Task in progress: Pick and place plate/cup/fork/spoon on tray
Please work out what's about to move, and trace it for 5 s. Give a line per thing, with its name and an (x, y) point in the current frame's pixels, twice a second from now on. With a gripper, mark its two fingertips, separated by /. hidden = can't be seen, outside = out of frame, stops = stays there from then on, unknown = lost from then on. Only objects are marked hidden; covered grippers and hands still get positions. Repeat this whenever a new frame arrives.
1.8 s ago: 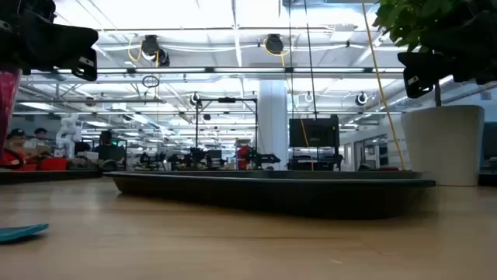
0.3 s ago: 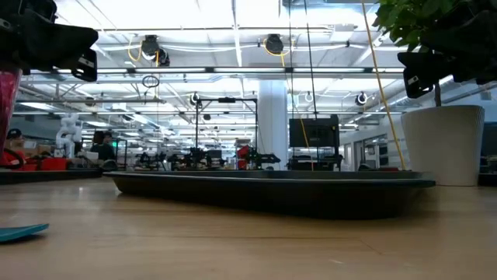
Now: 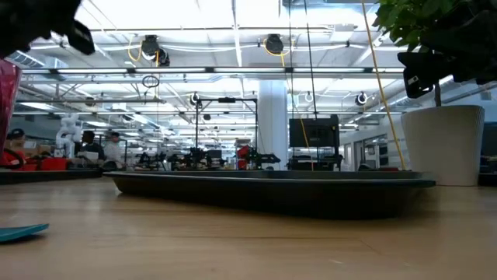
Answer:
pink translucent cup: (3, 110) (3, 110) (3, 110) (3, 110) (3, 110) (3, 110) (3, 110) (3, 111) (3, 112) hidden (127, 61)
robot's left gripper: outside (107, 2)/(106, 0) (116, 12)/(116, 10) (139, 27)/(138, 27) (91, 15)/(89, 14) (41, 43)/(38, 42) (18, 45)/(13, 44) (41, 51)/(6, 42) (35, 82)/outside (2, 93)/outside (79, 54)/(78, 53)

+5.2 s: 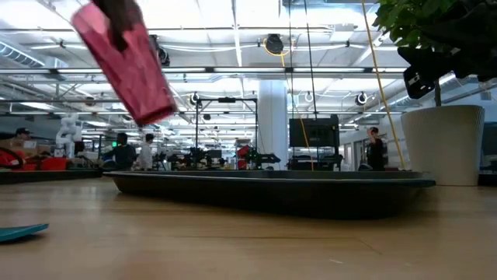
pink translucent cup: (127, 61) (225, 71) (235, 112) (214, 92) (193, 89) (176, 108) (163, 123) stops
robot's left gripper: (124, 52)/(124, 51) (214, 58)/(214, 58) (221, 97)/(221, 97) (222, 56)/(222, 56) (160, 83)/(160, 83) (156, 92)/(155, 92) (162, 94)/(160, 91) (169, 93)/(166, 90) (157, 92)/(154, 89) (196, 52)/(195, 49) outside
robot's right gripper: (420, 36)/(401, 54) (420, 28)/(401, 48) (420, 38)/(402, 57) (423, 46)/(405, 67) (430, 35)/(410, 58) (416, 41)/(400, 61) (415, 48)/(399, 68) (415, 49)/(400, 69) (415, 49)/(400, 69) (415, 51)/(400, 71) (415, 53)/(401, 74)

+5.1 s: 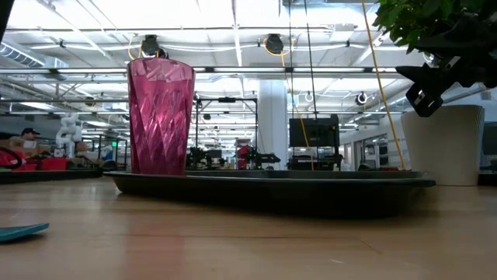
robot's left gripper: outside outside outside (187, 28)/(187, 28) (187, 36)/(187, 36) (187, 38)/(187, 38) (187, 38)/(187, 38) (188, 41)/(188, 41) (188, 52)/(188, 52) stops
robot's right gripper: (415, 55)/(401, 76) (414, 61)/(400, 82) (412, 23)/(395, 45) (374, 20)/(366, 37) (334, 45)/(330, 60) (482, 117)/(466, 129) outside outside outside outside outside

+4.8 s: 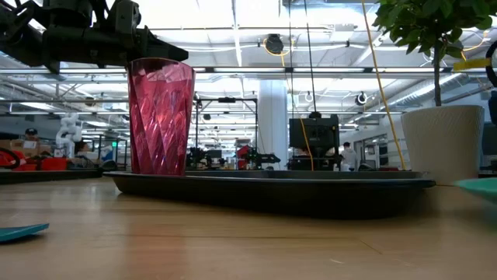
green plate: (491, 190) (456, 83) (384, 98) (332, 146) (312, 169) (301, 173) stops
robot's left gripper: (188, 54)/(188, 54) (188, 53)/(188, 53) (188, 53)/(188, 53) (188, 49)/(188, 49) (186, 33)/(186, 33) (179, 19)/(179, 19) outside (169, 3)/(169, 3) (170, 8)/(170, 7) stops
robot's right gripper: outside outside (438, 105)/(438, 105) (390, 125)/(390, 125) (369, 150)/(369, 150) (354, 145)/(362, 154) (346, 113)/(348, 125) (388, 104)/(375, 108) (458, 140)/(428, 133) (456, 150)/(429, 142) (430, 156)/(413, 150)

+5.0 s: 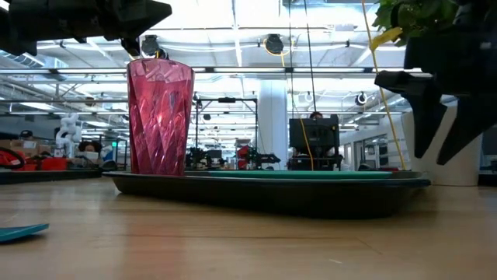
pink translucent cup: (160, 121) (160, 121) (160, 121) (160, 121) (155, 125) (154, 127) (148, 129) (145, 131) (147, 132) stops
green plate: (300, 175) (300, 175) (300, 175) (300, 175) hidden hidden hidden (249, 175) (244, 175) (241, 175) (248, 175)
black tray: (267, 191) (267, 191) (267, 191) (268, 191) (271, 175) (272, 185) (260, 189) (250, 192) (247, 191) (244, 192) (250, 192)
robot's left gripper: (171, 8)/(171, 8) (172, 15)/(172, 15) (172, 15)/(172, 15) (172, 15)/(172, 15) (170, 11)/(170, 11) (170, 11)/(170, 11) (167, 5)/(167, 5) outside outside stops
robot's right gripper: (430, 156)/(413, 150) (432, 158)/(411, 151) (436, 170)/(412, 160) (424, 176)/(410, 169) (409, 161)/(404, 159) (416, 179)/(409, 176) (380, 184)/(375, 182) (339, 178)/(338, 178) (324, 174)/(326, 175) (338, 200)/(339, 200) (381, 127)/(380, 129)

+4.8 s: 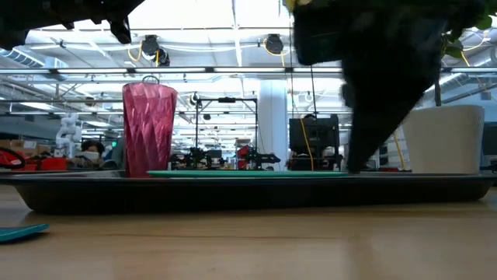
pink translucent cup: (149, 132) (149, 132) (149, 132) (148, 133) (148, 133) (149, 133) (155, 133) (177, 135) (186, 136) (183, 136) (172, 135)
green plate: (248, 175) (248, 175) (248, 175) (246, 175) (247, 175) (248, 175) (252, 175) (262, 174) (263, 174) (258, 175) (249, 175)
black tray: (250, 192) (250, 192) (250, 192) (248, 191) (249, 191) (251, 191) (256, 191) (272, 191) (276, 191) (271, 191) (261, 191)
robot's right gripper: (342, 158)/(342, 158) (414, 75)/(407, 82) (391, 133)/(384, 135) (436, 175)/(415, 167) (415, 162)/(389, 149) (404, 187)/(383, 173) (423, 193)/(417, 191) (430, 193)/(424, 193) (411, 201)/(405, 200) (426, 218)/(416, 214) (427, 218)/(416, 214)

